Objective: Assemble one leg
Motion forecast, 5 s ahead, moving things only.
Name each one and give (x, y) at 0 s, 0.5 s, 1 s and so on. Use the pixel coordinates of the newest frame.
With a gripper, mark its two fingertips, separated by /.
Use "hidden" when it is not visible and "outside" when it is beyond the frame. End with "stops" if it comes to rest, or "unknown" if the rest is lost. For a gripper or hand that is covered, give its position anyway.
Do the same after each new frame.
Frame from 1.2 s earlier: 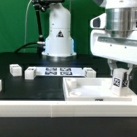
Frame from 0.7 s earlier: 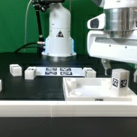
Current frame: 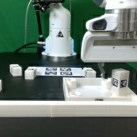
white table leg with markers: (120, 82) (120, 82) (121, 82) (120, 83) (120, 83) (121, 83) (121, 83) (121, 83) (120, 83) (120, 83) (116, 83)
white square tabletop: (95, 91) (95, 91) (95, 91) (95, 91) (95, 91) (95, 91) (95, 91) (95, 91) (95, 91) (95, 91) (92, 91)
gripper: (108, 78)/(134, 78) (109, 80)/(132, 77) (115, 79)/(126, 78) (115, 78)/(127, 79) (117, 78)/(127, 80) (116, 77)/(129, 81) (111, 77)/(136, 80) (110, 78)/(136, 78) (113, 79)/(128, 78) (114, 79)/(126, 79) (113, 79)/(125, 79)

